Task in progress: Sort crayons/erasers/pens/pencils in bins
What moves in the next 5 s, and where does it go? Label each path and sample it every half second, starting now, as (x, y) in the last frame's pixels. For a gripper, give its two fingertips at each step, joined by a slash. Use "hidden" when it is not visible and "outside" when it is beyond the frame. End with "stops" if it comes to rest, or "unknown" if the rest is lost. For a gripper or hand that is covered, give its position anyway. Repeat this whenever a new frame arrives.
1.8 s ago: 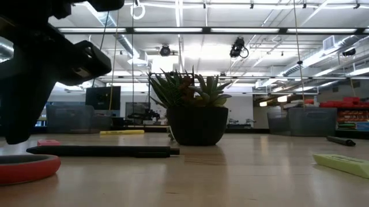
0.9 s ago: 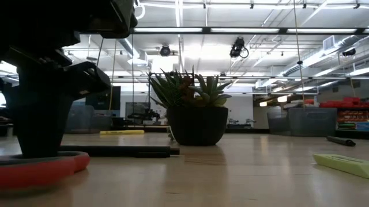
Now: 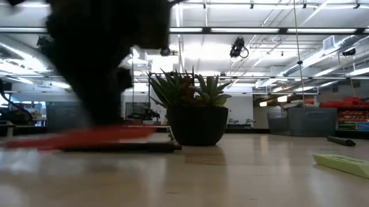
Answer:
red-handled scissors: (72, 138) (84, 5) hidden hidden hidden hidden hidden hidden hidden hidden hidden
robot's left gripper: (109, 128)/(104, 124) outside outside outside outside outside outside outside outside outside outside

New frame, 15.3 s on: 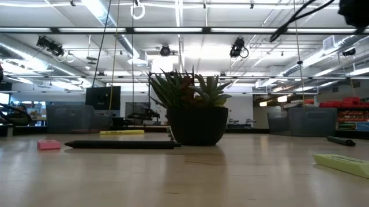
dark gray pen: (341, 141) (341, 141) (341, 141) (342, 141) (345, 141) (345, 141) (345, 141) (345, 141) (337, 136) (293, 103) hidden
robot's right gripper: outside (346, 94)/(366, 96) (340, 124)/(362, 126) (321, 136)/(343, 138) (318, 126)/(340, 128) (342, 134)/(366, 134) (342, 144)/(368, 145) (343, 145)/(359, 146) (345, 145)/(354, 146) (288, 101)/(293, 103) (224, 4)/(227, 8)

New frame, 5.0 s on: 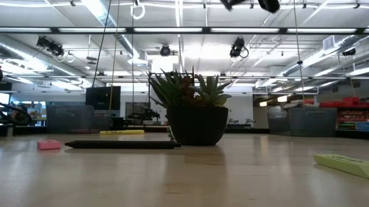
robot's right gripper: (224, 4)/(227, 8) outside outside outside outside outside outside outside outside outside outside

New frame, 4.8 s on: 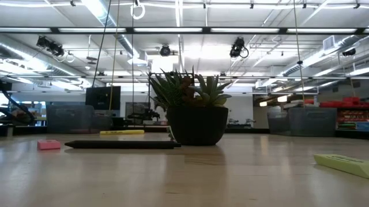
black click pen: (123, 144) (123, 144) (123, 144) (123, 144) (123, 144) (123, 144) (123, 144) (123, 144) (127, 144) (103, 101) (68, 42)
succulent in black pot: (194, 110) (194, 110) (194, 110) (194, 110) (194, 110) (194, 110) (195, 110) (201, 110) (208, 111) stops
robot's left gripper: outside outside outside outside (123, 43)/(119, 27) (132, 109)/(123, 102) (135, 119)/(122, 112) (129, 145)/(119, 145) (131, 144)/(126, 145) (123, 128)/(122, 128) (70, 40)/(70, 38)

